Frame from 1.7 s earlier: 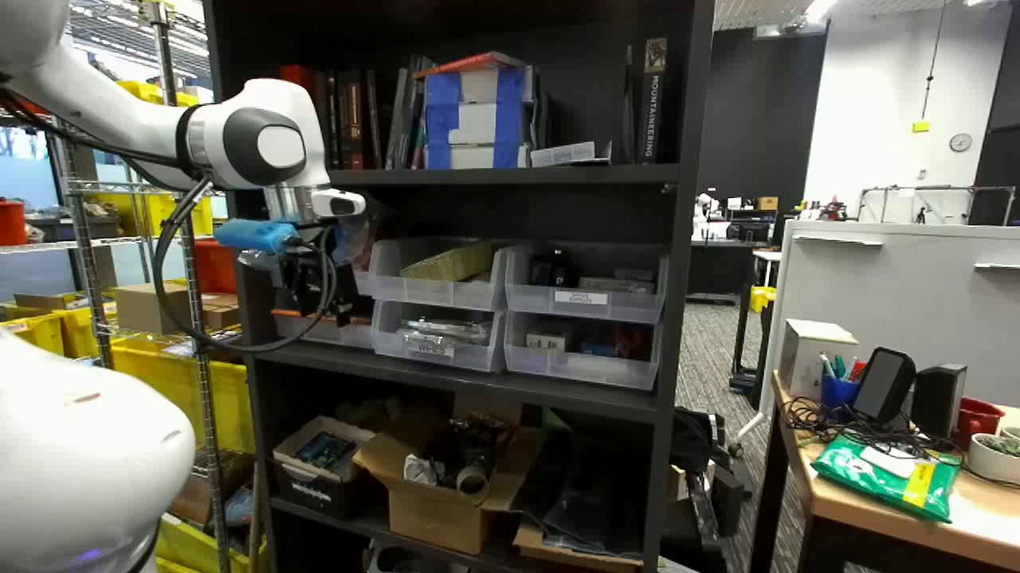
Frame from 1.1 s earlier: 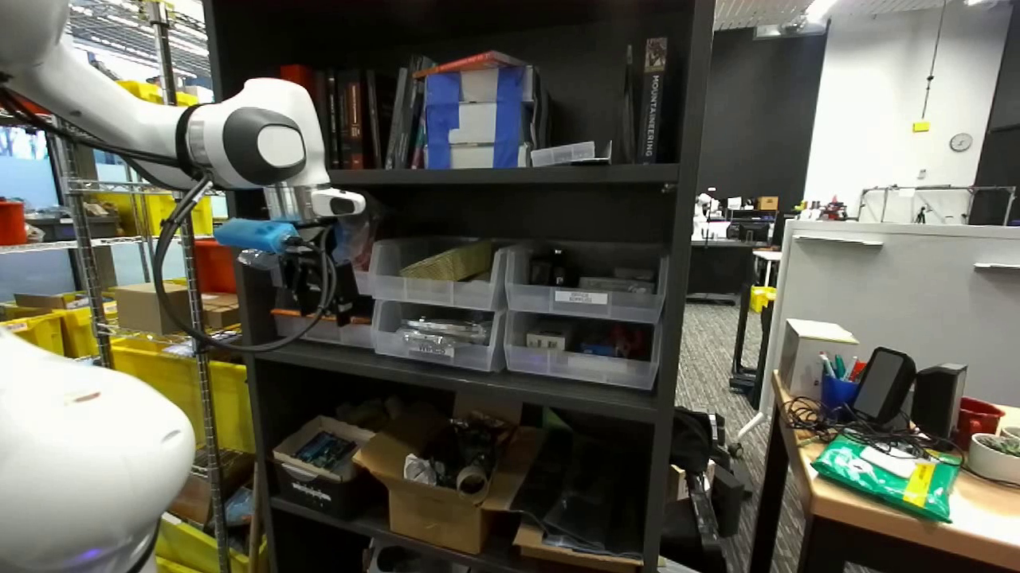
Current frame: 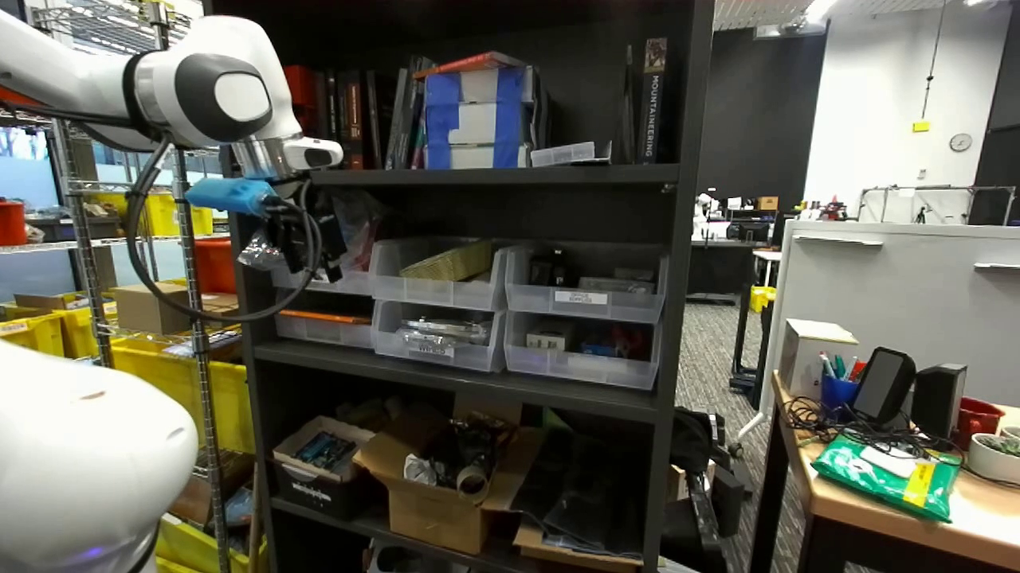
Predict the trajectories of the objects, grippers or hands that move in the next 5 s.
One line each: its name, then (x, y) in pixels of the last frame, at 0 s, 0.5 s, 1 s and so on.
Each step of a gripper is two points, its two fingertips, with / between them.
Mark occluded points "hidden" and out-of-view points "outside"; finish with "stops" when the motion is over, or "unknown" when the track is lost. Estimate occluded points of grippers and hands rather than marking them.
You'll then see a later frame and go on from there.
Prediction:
gripper: (337, 281)/(301, 273) (333, 240)/(295, 233) (335, 208)/(297, 201) (332, 176)/(292, 170) (328, 113)/(285, 112) (329, 114)/(286, 113) (327, 111)/(284, 111) (327, 103)/(283, 107) (324, 102)/(281, 111) (335, 82)/(292, 93) (349, 89)/(307, 100)

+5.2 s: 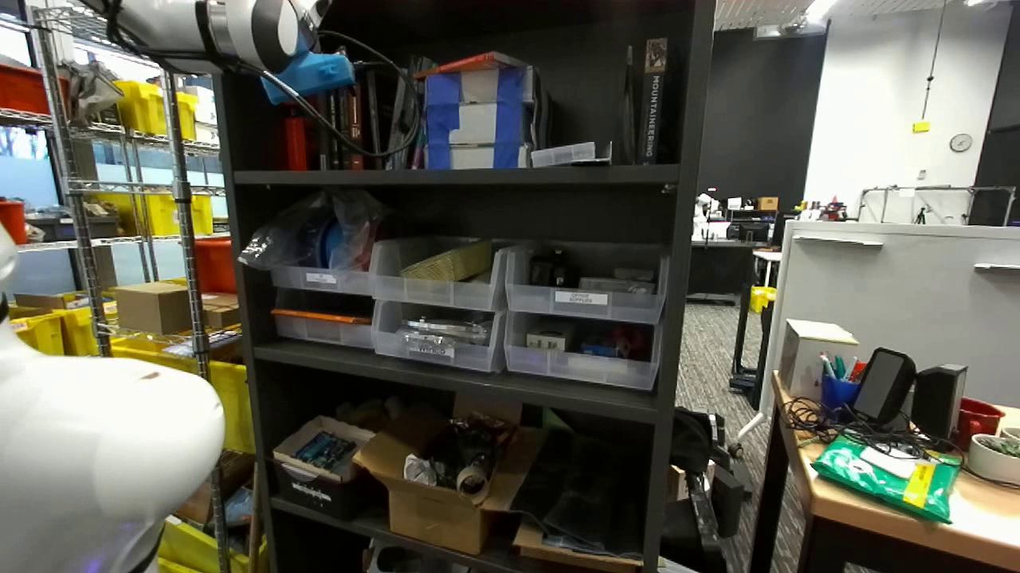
gripper: (354, 94)/(312, 106) (365, 105)/(325, 116) (371, 120)/(332, 130) (377, 124)/(339, 135) (382, 129)/(345, 141) (387, 126)/(351, 138) (390, 128)/(356, 140) stops

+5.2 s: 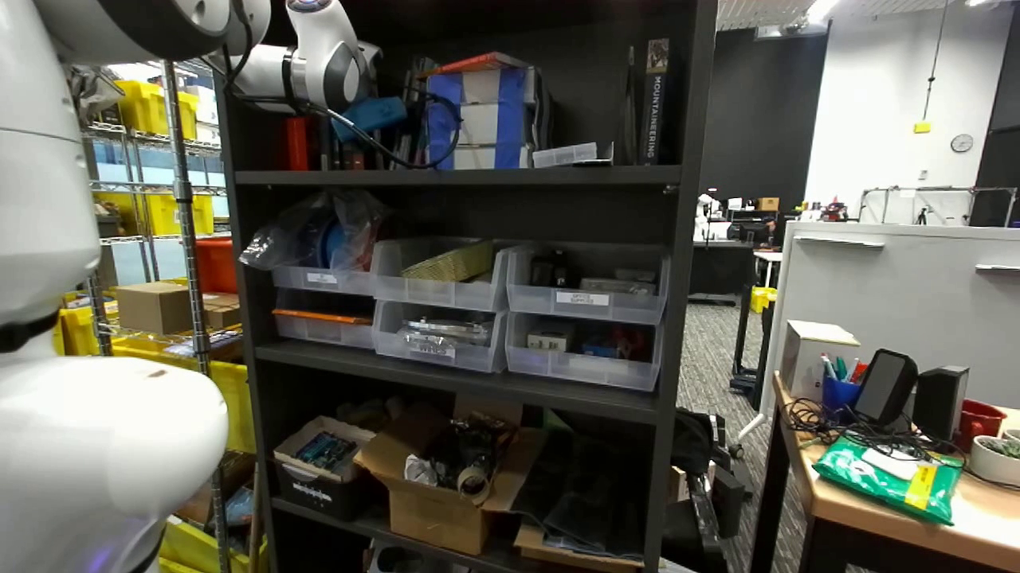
gripper: (393, 135)/(363, 146) (395, 135)/(366, 147) (399, 132)/(369, 146) (400, 128)/(369, 143) (402, 105)/(370, 122) (401, 104)/(369, 120) (401, 105)/(369, 121) (385, 121)/(351, 136) (338, 106)/(300, 122) (359, 87)/(322, 105) (356, 89)/(319, 105)

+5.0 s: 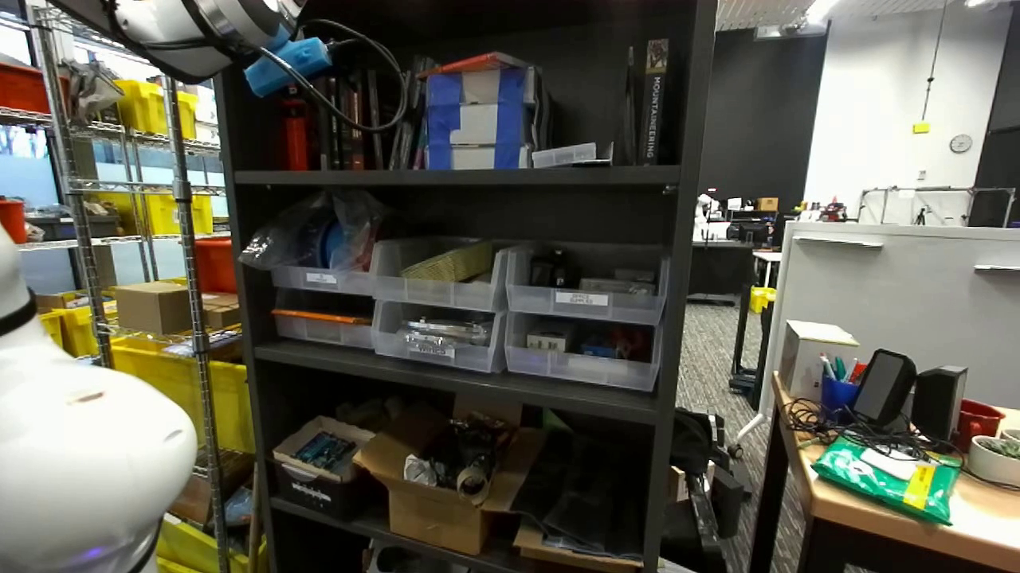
gripper: (356, 89)/(319, 105) (354, 84)/(317, 100) (354, 84)/(317, 100) (359, 95)/(322, 111) (361, 103)/(324, 119) (353, 106)/(316, 122) (361, 114)/(325, 129) (387, 125)/(352, 139) (391, 138)/(369, 147) stops

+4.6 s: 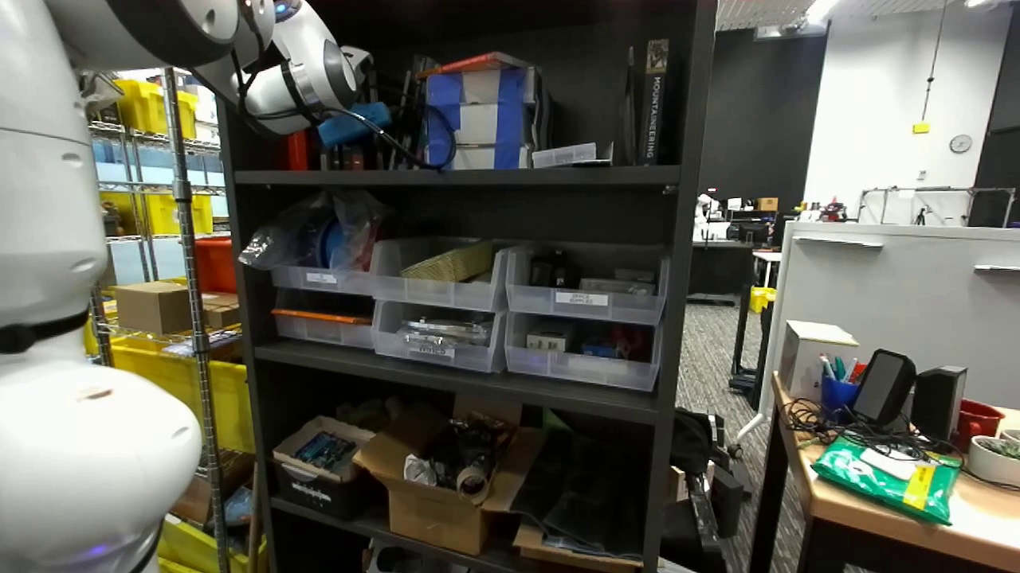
gripper: (391, 141)/(371, 149) (390, 146)/(374, 152) (387, 148)/(375, 153) (385, 147)/(372, 152) (378, 145)/(366, 150) (361, 134)/(349, 138) (352, 125)/(338, 130) (362, 119)/(330, 131) (370, 124)/(337, 135) (360, 129)/(345, 134) (355, 128)/(344, 131)

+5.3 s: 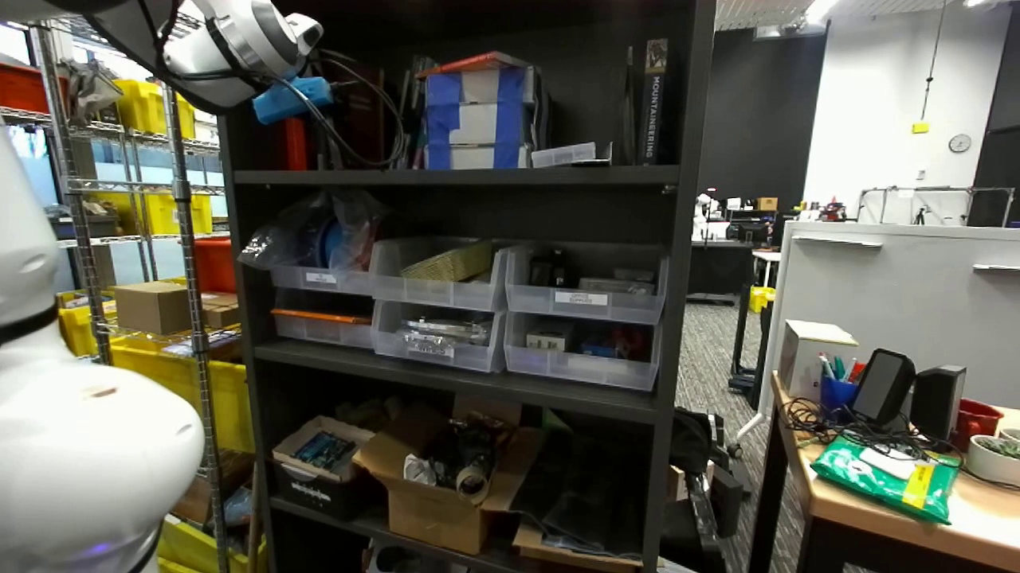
dark red book: (351, 119) (342, 118) (330, 117) (326, 116) (326, 115) (325, 115) (340, 120) (348, 123) (348, 123) (336, 125) (311, 132)
gripper: (350, 126)/(339, 130) (336, 120)/(324, 123) (318, 99)/(306, 104) (303, 78)/(290, 84) (306, 71)/(293, 77) (309, 76)/(296, 81) (340, 116)/(328, 121) (356, 122)/(334, 131) (357, 120)/(343, 126) (339, 116)/(327, 121) (305, 96)/(291, 102)

